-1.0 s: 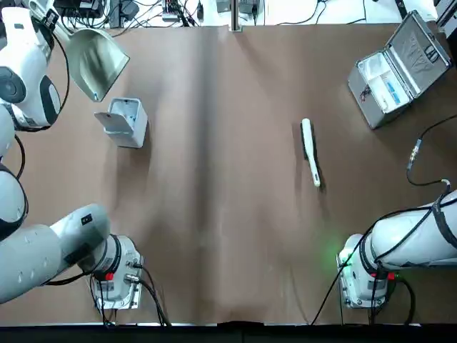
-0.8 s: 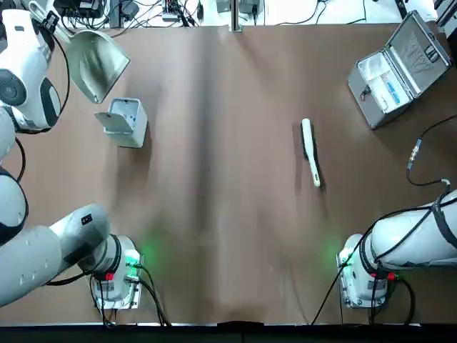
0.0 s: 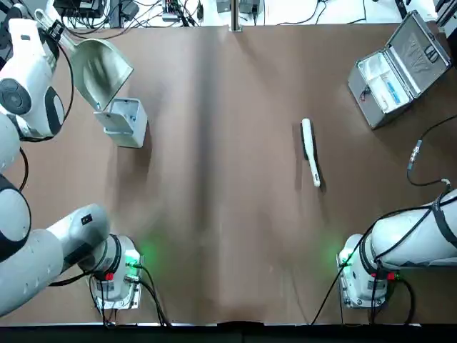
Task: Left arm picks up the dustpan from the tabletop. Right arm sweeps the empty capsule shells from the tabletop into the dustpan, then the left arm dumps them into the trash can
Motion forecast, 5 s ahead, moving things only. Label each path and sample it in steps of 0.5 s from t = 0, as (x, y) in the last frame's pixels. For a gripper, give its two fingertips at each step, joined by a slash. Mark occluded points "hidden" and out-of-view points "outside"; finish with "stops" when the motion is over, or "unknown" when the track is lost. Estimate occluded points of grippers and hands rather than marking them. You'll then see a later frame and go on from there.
pale green dustpan: (96, 69) (100, 66) (101, 66) (102, 66) (101, 69) (99, 68) (95, 64) (95, 61) (101, 58) (107, 56) (112, 62)
left gripper: (61, 31)/(53, 38) (65, 28)/(58, 35) (67, 28)/(60, 35) (68, 28)/(61, 35) (67, 31)/(60, 37) (65, 30)/(58, 36) (62, 30)/(55, 37) (64, 33)/(58, 40) (72, 39)/(67, 45) (81, 44)/(76, 51) (87, 53)/(82, 60)
right gripper: outside outside outside outside outside outside outside outside outside (402, 6)/(422, 13) (390, 9)/(412, 16)

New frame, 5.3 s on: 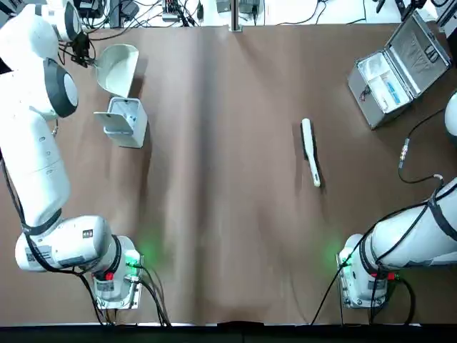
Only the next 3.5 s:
pale green dustpan: (114, 69) (117, 70) (115, 72) (111, 74) (107, 77) stops
left gripper: (91, 60)/(86, 67) (93, 63)/(90, 70) (92, 64)/(88, 72) (88, 66)/(83, 74) (85, 67)/(78, 75) (77, 48)/(67, 64) (69, 30)/(54, 46) outside
right gripper: (377, 13)/(402, 19) (375, 15)/(400, 21) (372, 16)/(396, 22) (367, 15)/(391, 21) (362, 15)/(386, 20) (359, 13)/(383, 17) (356, 8)/(381, 12) (356, 4)/(381, 6)

